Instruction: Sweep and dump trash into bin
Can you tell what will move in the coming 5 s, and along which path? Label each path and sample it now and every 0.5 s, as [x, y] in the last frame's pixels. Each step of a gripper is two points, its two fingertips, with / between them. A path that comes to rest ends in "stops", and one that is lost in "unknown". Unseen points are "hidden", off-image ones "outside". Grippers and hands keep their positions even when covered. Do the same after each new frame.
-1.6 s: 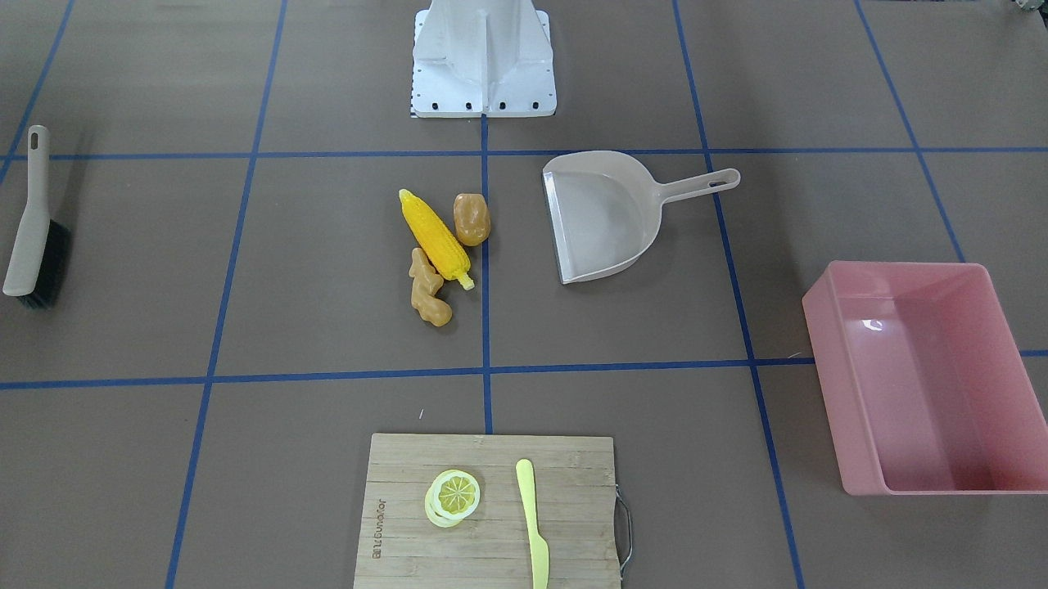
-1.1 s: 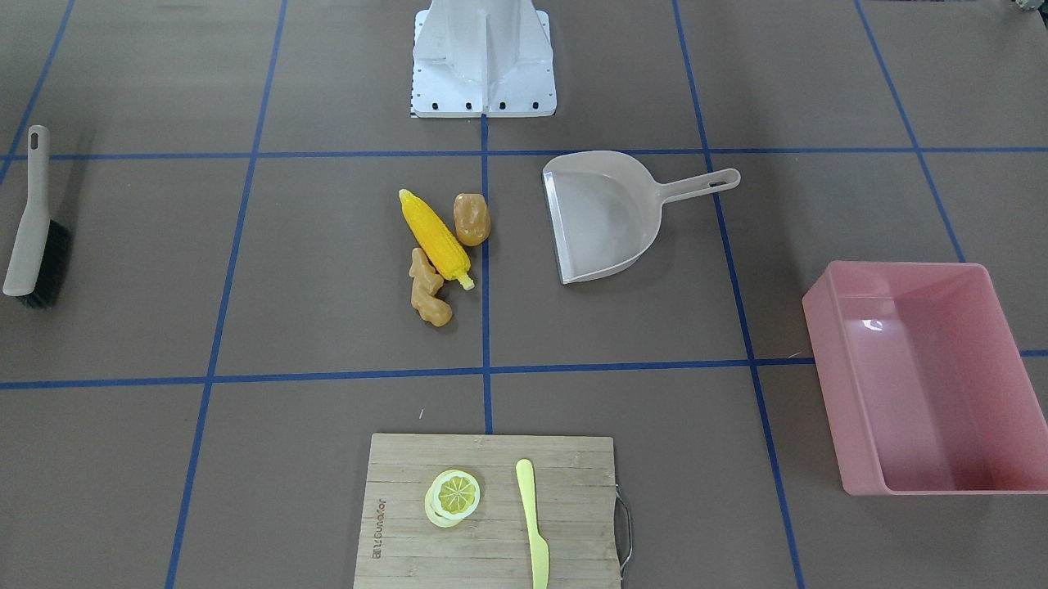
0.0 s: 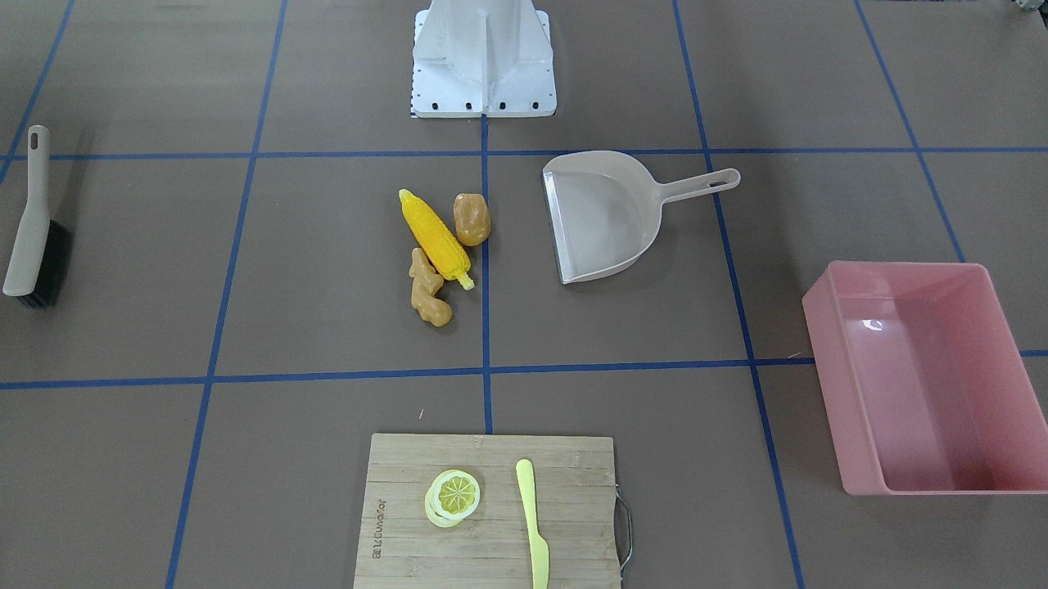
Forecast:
hand brush with black bristles: [36, 231] [36, 231] [36, 231] [36, 231] [37, 231] [37, 232] [31, 238] [19, 247] [7, 257] [6, 265] [6, 273]
robot's left gripper: outside outside outside outside outside/[1008, 221] [1005, 229]/[927, 195] [856, 234]/[802, 190] [753, 231]/[716, 185] [702, 196]/[678, 151] [713, 195]/[691, 153] [701, 215]/[681, 173]
robot's right gripper: outside outside outside [27, 158]/outside [62, 160]/[6, 160] [72, 167]/[23, 167] [70, 175]/[55, 175] [74, 180]/[59, 180] [50, 204]/[34, 204] [45, 216]/[29, 217] [38, 214]/[24, 215]

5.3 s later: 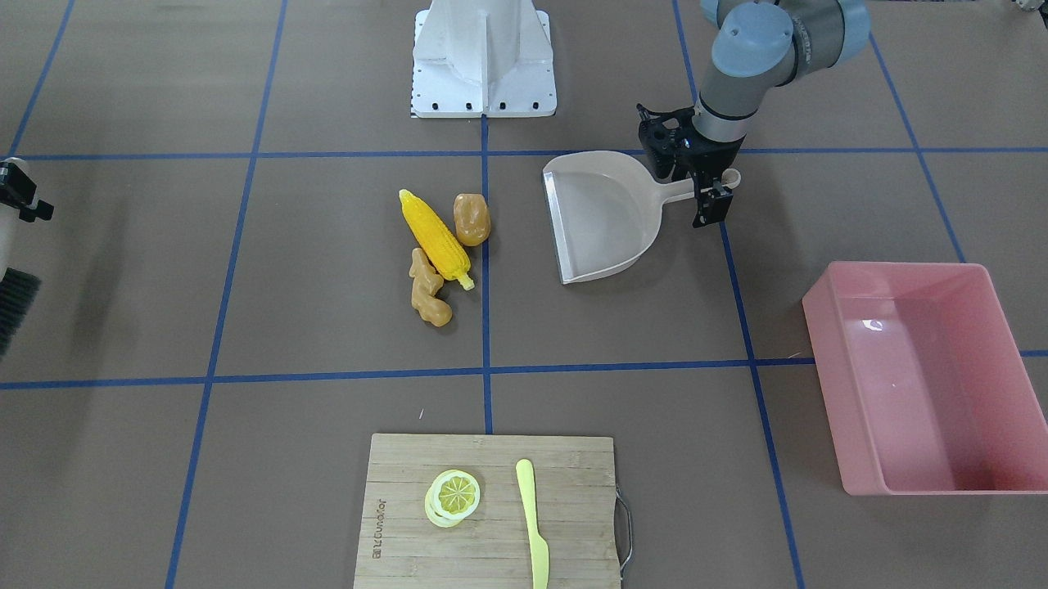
hand brush with black bristles: [7, 278] [89, 263] [172, 248] [254, 232] [324, 220] [342, 221] [360, 222] [377, 218] [403, 213] [430, 209] [443, 209]
beige dustpan: [612, 211] [612, 211] [610, 208] [608, 205] [600, 205] [569, 219] [545, 228] [538, 224] stops
yellow corn cob: [436, 237] [436, 237] [436, 237] [436, 237] [436, 237] [436, 237] [436, 237] [438, 237] [449, 234] [461, 232] [470, 230]
brown potato: [472, 218] [472, 218] [472, 218] [472, 218] [471, 218] [469, 218] [464, 217] [461, 212] [484, 203] [507, 193] [521, 187]
robot's left gripper: [696, 224]/[676, 182] [696, 228]/[677, 187] [691, 220]/[675, 184] [683, 193]/[683, 193] [671, 185]/[671, 185] [634, 208]/[634, 208] [616, 208]/[616, 207] [610, 204]/[610, 203] [606, 206]/[606, 205] stops
robot's right gripper: [61, 217]/[47, 219] [141, 186]/[128, 190] [271, 164]/[258, 168] [351, 152]/[339, 158] [323, 154]/[313, 162] [342, 153]/[331, 161] [372, 148]/[361, 155] [377, 146]/[367, 153] [394, 147]/[383, 154] [434, 141]/[423, 148] [463, 135]/[453, 142]

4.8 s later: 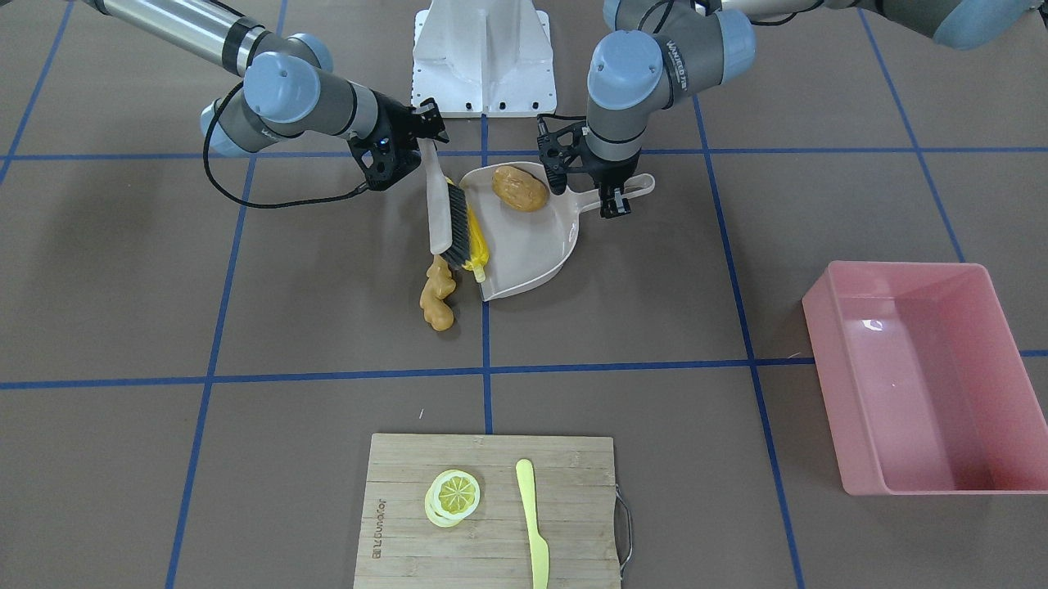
hand brush with black bristles: [444, 206] [441, 212] [434, 220] [388, 242] [388, 257] [388, 272] [414, 258] [446, 238] [465, 224] [466, 219] [466, 214]
yellow corn cob: [467, 231] [474, 230] [479, 229] [450, 231] [452, 231] [453, 231] [467, 222] [484, 212] [496, 207] [501, 209] [506, 211]
ginger root: [437, 293] [439, 295] [440, 296] [432, 293] [432, 293] [432, 293] [453, 283] [479, 272] [495, 265] stops
robot's right gripper: [451, 137]/[441, 145] [469, 135]/[459, 142] [446, 144]/[435, 151] [400, 163]/[390, 171] [366, 195]/[356, 202] [387, 205]/[377, 212] [411, 189]/[401, 196] [448, 169]/[438, 176] [480, 148]/[469, 155] [501, 138]/[490, 144] [496, 141]/[485, 148]

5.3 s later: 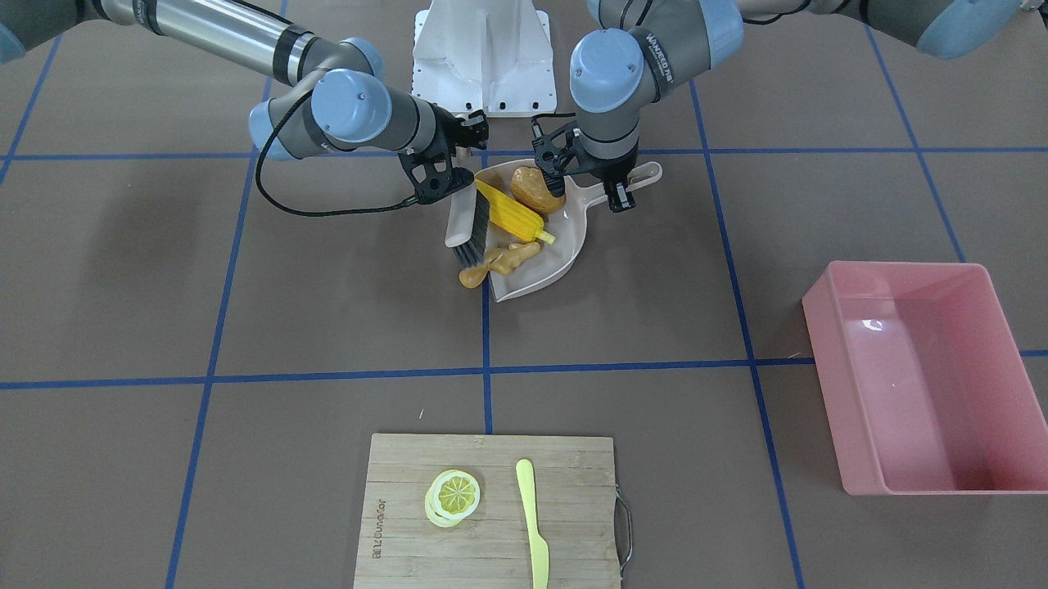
hand brush with black bristles: [467, 211] [423, 246] [385, 277] [406, 266] [426, 254] [446, 243] [465, 231] [472, 223] [454, 217] [426, 210] [397, 203]
beige dustpan: [539, 224] [540, 225] [540, 226] [540, 226] [540, 226] [541, 227] [544, 230] [541, 231] [531, 236] [520, 244] [508, 251]
yellow corn cob: [509, 213] [506, 210] [503, 208] [503, 208] [503, 208] [506, 209] [514, 213] [517, 217] [509, 222] [497, 229] [484, 235]
brown potato: [537, 190] [538, 191] [539, 191] [539, 191] [539, 191] [539, 192] [540, 194] [536, 195] [528, 199] [518, 206] [508, 212]
ginger root: [499, 262] [500, 263] [501, 263] [501, 263] [501, 263] [508, 264] [527, 265] [532, 263] [525, 268] [514, 277] [503, 286]
robot's left gripper: [611, 198]/[611, 198] [611, 200]/[611, 200] [613, 201]/[613, 200] [613, 200]/[613, 200] [613, 200]/[612, 200] [615, 201]/[615, 201] [617, 202]/[617, 202] [614, 203]/[613, 203] [601, 209]/[601, 209] [595, 221]/[595, 221] [591, 234]/[590, 234]
robot's right gripper: [487, 143]/[475, 149] [453, 167]/[441, 173] [415, 203]/[403, 210] [434, 200]/[422, 206] [450, 178]/[438, 183] [451, 158]/[440, 163] [472, 148]/[461, 153] [484, 140]/[472, 145] [484, 136]/[471, 140] [464, 127]/[451, 131] [438, 113]/[424, 116]

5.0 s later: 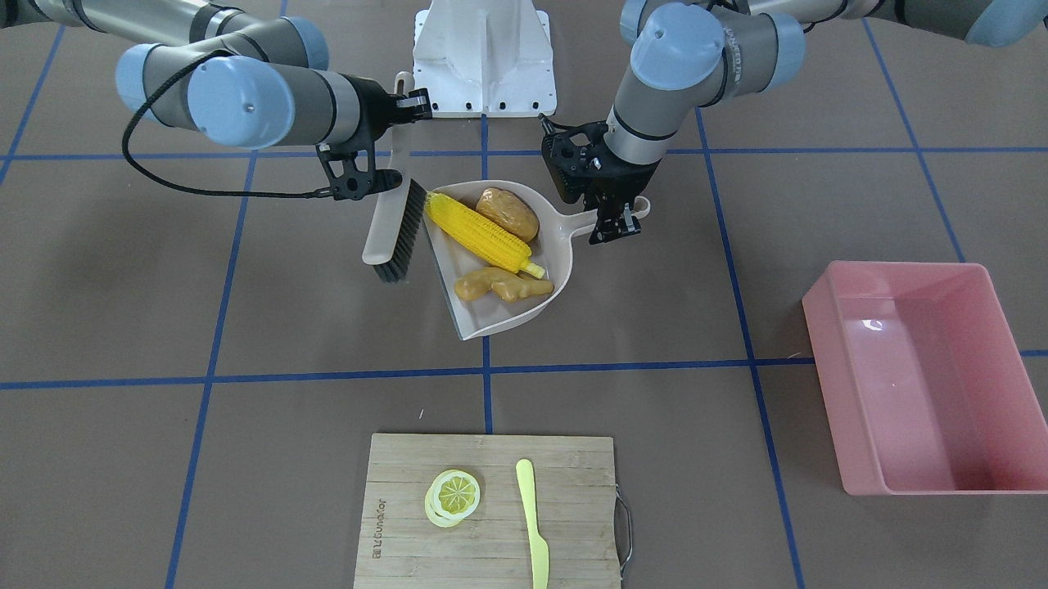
hand brush with black bristles: [395, 203] [312, 216] [243, 238] [176, 260] [110, 279] [50, 287] [12, 271] [2, 254] hidden hidden hidden
beige dustpan: [508, 252] [514, 264] [646, 299] [790, 336] [922, 353] [998, 284] [1015, 243] [999, 235] [1001, 241] [1002, 247] [1011, 261]
yellow corn cob: [483, 236] [485, 243] [614, 284] [756, 329] [889, 354] [983, 296] [1010, 262] [994, 255] [991, 256] [988, 257] [997, 273]
brown potato: [508, 213] [512, 225] [620, 259] [738, 296] [852, 316] [950, 262] [976, 234] [960, 228] [961, 226] [962, 223] [980, 236]
ginger root: [503, 286] [512, 298] [656, 333] [814, 371] [942, 401] hidden hidden [1033, 274] [1028, 280] [1023, 286] [1030, 305]
robot's left gripper: [591, 235]/[590, 234] [598, 244]/[597, 244] [668, 273]/[667, 273] [778, 288]/[778, 288] [920, 256]/[920, 256] [992, 186]/[992, 185] [981, 145]/[981, 145] [949, 147]/[949, 147] [960, 146]/[960, 146] [1012, 150]/[1012, 150] outside
robot's right gripper: [434, 112]/[420, 116] [379, 124]/[364, 126] [309, 158]/[296, 158] [230, 185]/[217, 185] [179, 201]/[166, 202] [111, 212]/[96, 214] [39, 197]/[23, 199] [16, 162]/[1, 164] [6, 143]/outside [7, 148]/outside [15, 160]/[1, 161]

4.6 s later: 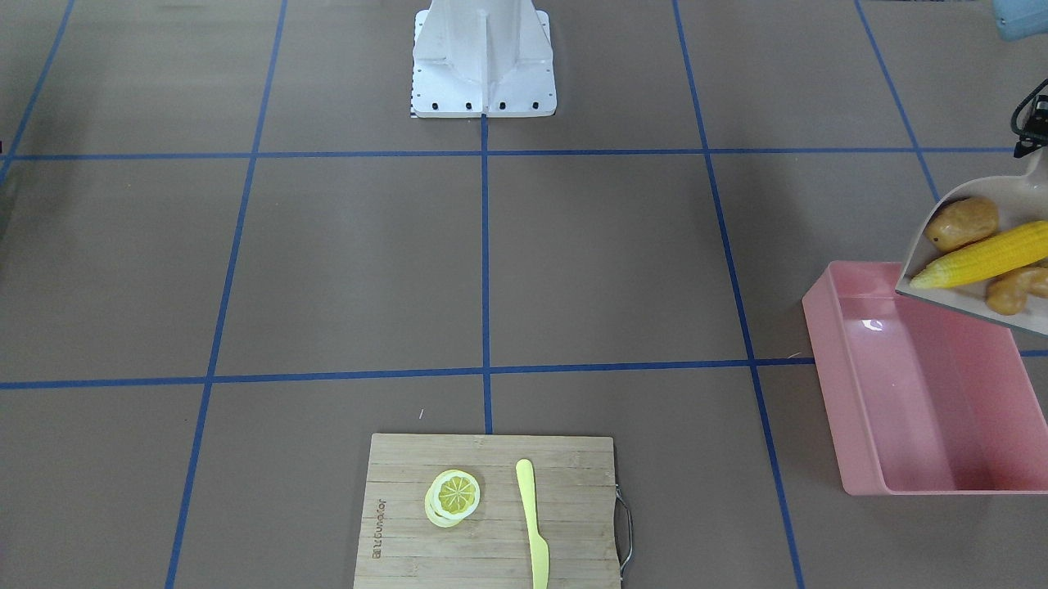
beige dustpan: [1002, 249] [1014, 265] [1026, 282] [1011, 293] [989, 304] [990, 294] [1026, 247] [1012, 268] [910, 285] [742, 262] [690, 239]
yellow corn cob: [987, 257] [1000, 278] [1013, 299] [984, 335] [946, 375] [922, 400] stops
brown potato: [963, 223] [986, 241] [1010, 259] [976, 283] [931, 309] [903, 325] stops
ginger root: [1022, 288] [1032, 311] [1043, 333] [1000, 381] [945, 434] [911, 468] stops
robot's left gripper: [1028, 152]/[1028, 152] outside outside outside outside outside outside outside [1017, 229]/[1017, 229] [801, 234]/[801, 234] [718, 224]/[718, 223]
robot's right gripper: [7, 150]/outside [19, 162]/[5, 163] [31, 174]/[17, 175] [35, 180]/[21, 182] [37, 186]/[23, 187] [38, 187]/[24, 188] [38, 186]/[24, 188] [38, 187]/[24, 188] [40, 187]/[21, 188] [46, 185]/[6, 190] [33, 195]/outside

